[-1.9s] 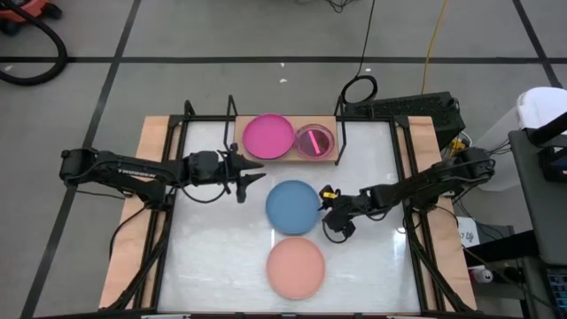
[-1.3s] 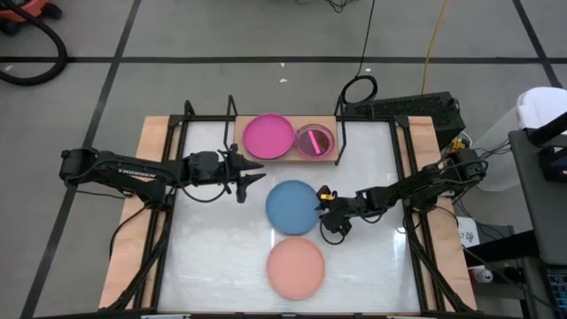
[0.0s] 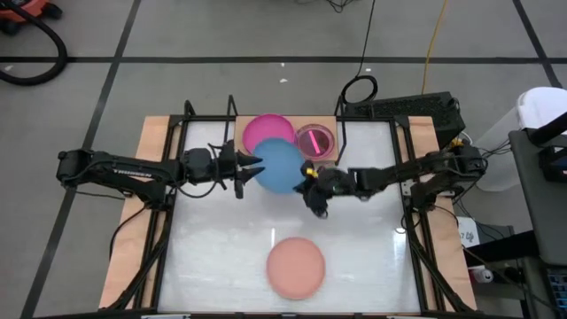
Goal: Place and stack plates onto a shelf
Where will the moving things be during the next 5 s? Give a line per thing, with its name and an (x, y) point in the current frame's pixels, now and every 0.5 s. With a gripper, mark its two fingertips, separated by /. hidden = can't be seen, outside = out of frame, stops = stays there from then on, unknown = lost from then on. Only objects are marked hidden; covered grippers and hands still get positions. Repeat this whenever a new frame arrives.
blue plate: (277, 165) (268, 126) (266, 126) (267, 128) (267, 131) (267, 132) stops
robot's left gripper: (263, 159)/(265, 167) (260, 154)/(262, 161) (259, 157)/(262, 164) (259, 157)/(262, 165) (259, 158)/(262, 166) (259, 158)/(262, 166) (259, 159)/(261, 167) (259, 159)/(261, 167) (263, 173)/(264, 182) (275, 191)/(276, 199) (284, 219)/(285, 227)
robot's right gripper: (292, 189)/(292, 189) (279, 151)/(279, 151) (276, 148)/(276, 148) (277, 148)/(277, 148) (277, 149)/(277, 147) (276, 152)/(276, 149) (276, 155)/(276, 152) (284, 157)/(283, 149) (311, 173)/(311, 166) (325, 170)/(326, 163) (326, 172)/(327, 165)

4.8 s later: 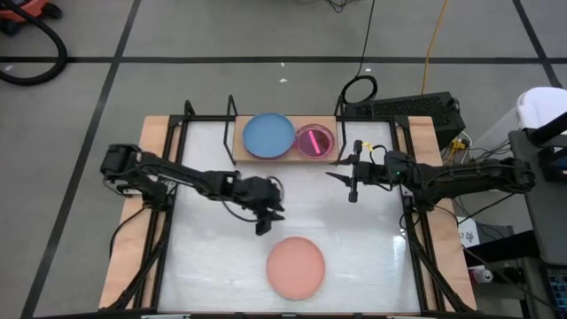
salmon pink plate: (296, 268) (296, 267) (295, 265) (291, 258) (285, 246) (282, 180) (276, 132) (270, 132) (270, 139) stops
robot's left gripper: (284, 210)/(284, 218) (284, 233)/(284, 240) (283, 234)/(284, 241) (282, 236)/(283, 241) (283, 216)/(283, 217) (272, 149)/(272, 149) (255, 107)/(256, 108) (249, 114)/(250, 115) (250, 117)/(251, 118) (248, 116)/(254, 121) (272, 131)/(276, 141)

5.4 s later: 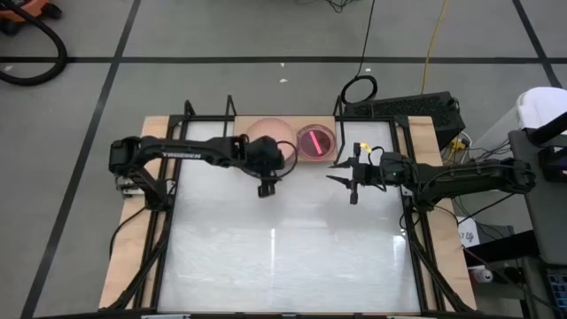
salmon pink plate: (270, 142) (269, 135) (268, 130) stops
robot's left gripper: (279, 168)/(280, 178) (270, 164)/(273, 174) (270, 161)/(272, 170) (266, 150)/(268, 160) (243, 149)/(244, 154) (219, 149)/(220, 153) (221, 155)/(223, 159) (225, 161)/(226, 165) stops
robot's right gripper: (326, 174)/(327, 167) (326, 174)/(327, 167) (326, 174)/(327, 167) (335, 169)/(336, 161) (351, 166)/(352, 158) (368, 164)/(369, 157) (363, 170)/(364, 163) (358, 174)/(359, 167) (356, 176)/(357, 169) (355, 178)/(356, 172) (354, 180)/(355, 174)

